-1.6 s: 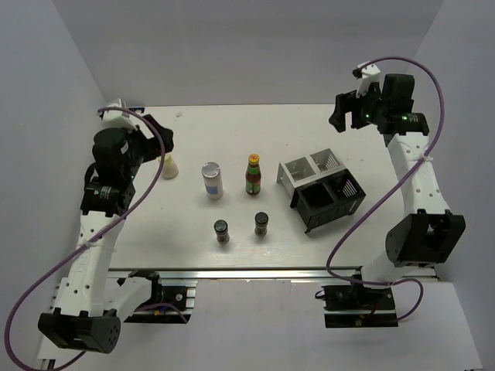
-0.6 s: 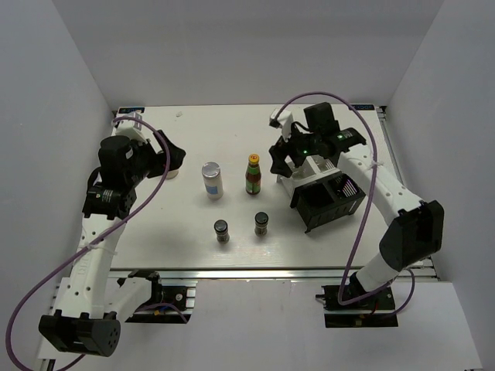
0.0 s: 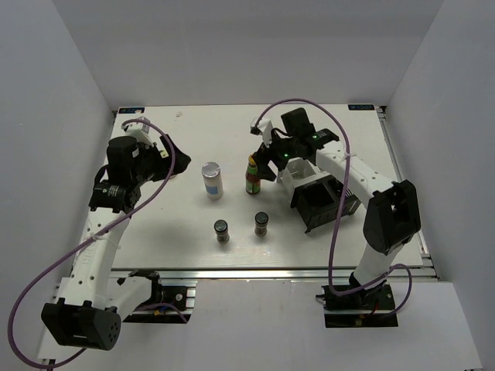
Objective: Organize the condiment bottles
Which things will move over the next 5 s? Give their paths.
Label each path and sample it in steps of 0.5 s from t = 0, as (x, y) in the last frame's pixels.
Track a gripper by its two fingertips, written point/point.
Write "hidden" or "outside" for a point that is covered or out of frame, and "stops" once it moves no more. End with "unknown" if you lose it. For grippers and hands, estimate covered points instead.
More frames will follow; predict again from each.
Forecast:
red sauce bottle with yellow cap: (253, 175) (253, 174) (253, 174) (254, 173) (253, 169) (271, 142) (311, 131) (327, 145) (328, 155) (327, 159) (326, 160)
robot's left gripper: (167, 164)/(189, 158) (170, 166)/(192, 160) (171, 167)/(192, 161) (171, 166)/(192, 161) (173, 166)/(195, 161) (175, 168)/(196, 164) (181, 168)/(201, 164) (182, 167)/(202, 163) (183, 168)/(202, 163) (184, 169)/(204, 164) (186, 164)/(205, 159)
robot's right gripper: (257, 176)/(267, 158) (249, 174)/(258, 155) (247, 168)/(255, 153) (248, 164)/(252, 156) (247, 157)/(251, 150) (265, 118)/(271, 110) (312, 106)/(320, 100) (323, 125)/(332, 120) (324, 141)/(332, 136) (322, 151)/(330, 146) (318, 145)/(336, 133)

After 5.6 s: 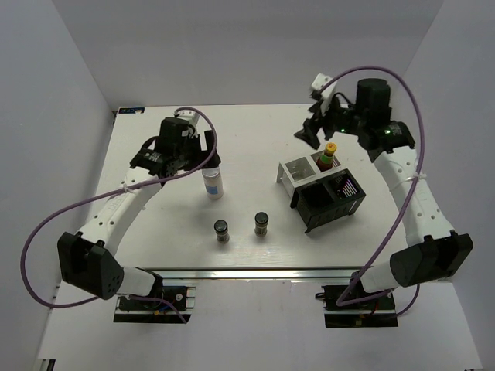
white shaker with silver lid: (213, 181) (213, 181) (213, 181) (213, 181) (218, 174) (232, 157) (262, 154) (293, 152) (297, 158) (297, 164) (298, 169)
robot's left gripper: (195, 162)/(219, 160) (195, 167)/(220, 167) (198, 169)/(223, 169) (202, 174)/(224, 175) (204, 174)/(221, 175) (221, 148)/(240, 149) (258, 138)/(276, 140) (282, 138)/(300, 140) (287, 145)/(304, 149) (286, 154)/(303, 160) (288, 158)/(305, 164)
robot's right gripper: (294, 134)/(308, 111) (277, 162)/(287, 140) (278, 166)/(289, 144) (279, 166)/(290, 145) (280, 167)/(292, 146) (297, 146)/(303, 139) (313, 133)/(313, 133) (320, 134)/(320, 134) (323, 135)/(323, 135) stops

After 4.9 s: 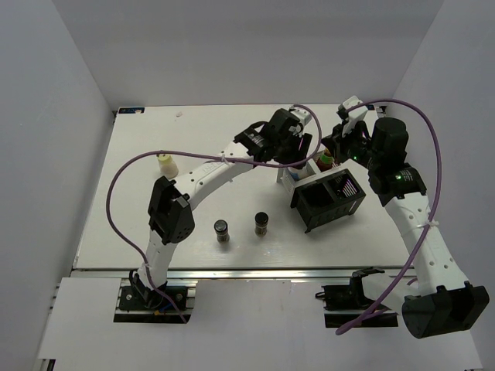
black-capped spice jar: (261, 224) (261, 224) (261, 224) (261, 224) (261, 224) (261, 224) (265, 220) (282, 198) (299, 177) (317, 174) (331, 179)
robot's left gripper: (287, 157)/(304, 163) (287, 157)/(307, 165) (267, 136)/(292, 141) (207, 150)/(233, 150) (188, 175)/(214, 172) (183, 184)/(209, 181) (180, 186)/(206, 182) (185, 192)/(211, 190) (200, 198)/(224, 199) (207, 198)/(231, 200) (207, 199)/(230, 201)
robot's right gripper: (323, 139)/(323, 139) (321, 141)/(325, 138) (309, 160)/(325, 140) (280, 215)/(279, 190) (268, 233)/(264, 209) (262, 234)/(259, 212) (259, 228)/(256, 212) (260, 225)/(259, 213) (280, 178)/(284, 165) (331, 165)/(342, 156) (345, 174)/(356, 168)

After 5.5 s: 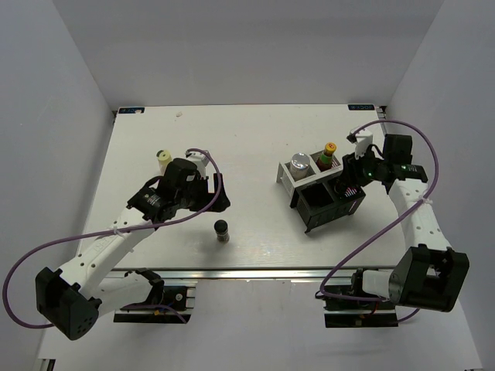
black-capped spice jar: (222, 231) (222, 231) (222, 231) (222, 231) (222, 231) (222, 231) (222, 231) (223, 231) (224, 230) (225, 230) (259, 187)
robot's left gripper: (206, 201)/(229, 203) (206, 202)/(229, 203) (206, 202)/(229, 204) (206, 202)/(229, 204) (199, 200)/(224, 200) (166, 206)/(192, 197) (158, 210)/(184, 199) (157, 210)/(183, 199) (157, 210)/(183, 199) (157, 209)/(183, 199) (162, 202)/(188, 193)
robot's right gripper: (341, 178)/(351, 172) (338, 179)/(348, 172) (335, 180)/(347, 172) (338, 175)/(350, 165) (282, 216)/(280, 194) (238, 236)/(236, 212) (218, 240)/(215, 217) (216, 235)/(214, 217) (217, 234)/(215, 219) (220, 234)/(218, 222) (255, 179)/(259, 166)

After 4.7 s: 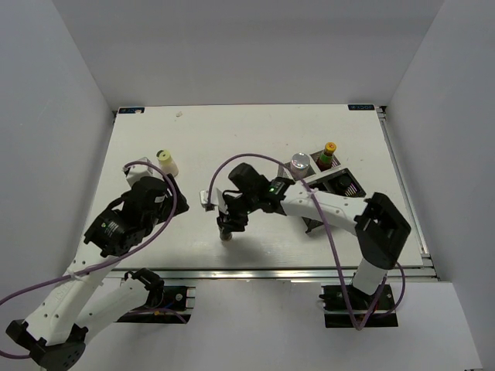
black-capped spice jar: (225, 230) (273, 173) (308, 179) (344, 185) (344, 188) (342, 192) (341, 194) hidden hidden hidden hidden
robot's left gripper: (158, 208)/(184, 198) (166, 199)/(192, 191) (182, 188)/(208, 183) (185, 187)/(211, 183) (184, 189)/(210, 184) (184, 190)/(210, 186) (185, 189)/(211, 185) (177, 169)/(202, 160) (154, 163)/(177, 152) (155, 161)/(177, 151) (160, 161)/(176, 153)
robot's right gripper: (223, 230)/(221, 218) (274, 168)/(279, 155) (329, 165)/(339, 155) (343, 177)/(353, 170) (342, 187)/(351, 180) (337, 193)/(347, 184) (336, 183)/(349, 171) (294, 198)/(300, 173) (270, 197)/(275, 180) (266, 191)/(272, 174) (267, 189)/(273, 172)

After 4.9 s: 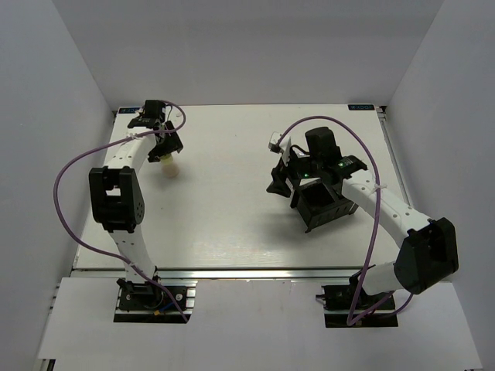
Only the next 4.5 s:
cream bottle with pale yellow cap: (167, 165) (171, 163) (180, 160) (239, 157) (293, 156) (319, 174) (316, 188) (315, 195) (318, 202) (317, 203)
robot's left gripper: (159, 160)/(177, 152) (161, 160)/(173, 154) (170, 155)/(183, 150) (225, 151)/(238, 150) (280, 144)/(293, 147) (310, 161)/(322, 166) (308, 173)/(320, 179) (307, 182)/(318, 189) (303, 181)/(321, 192) (293, 167)/(315, 179)
robot's right gripper: (266, 189)/(273, 173) (267, 189)/(274, 172) (267, 183)/(277, 161) (302, 134)/(302, 134) (337, 124)/(337, 124) (352, 136)/(352, 136) (352, 144)/(352, 144) (351, 146)/(351, 146) (351, 147)/(351, 147) (336, 155)/(360, 150)

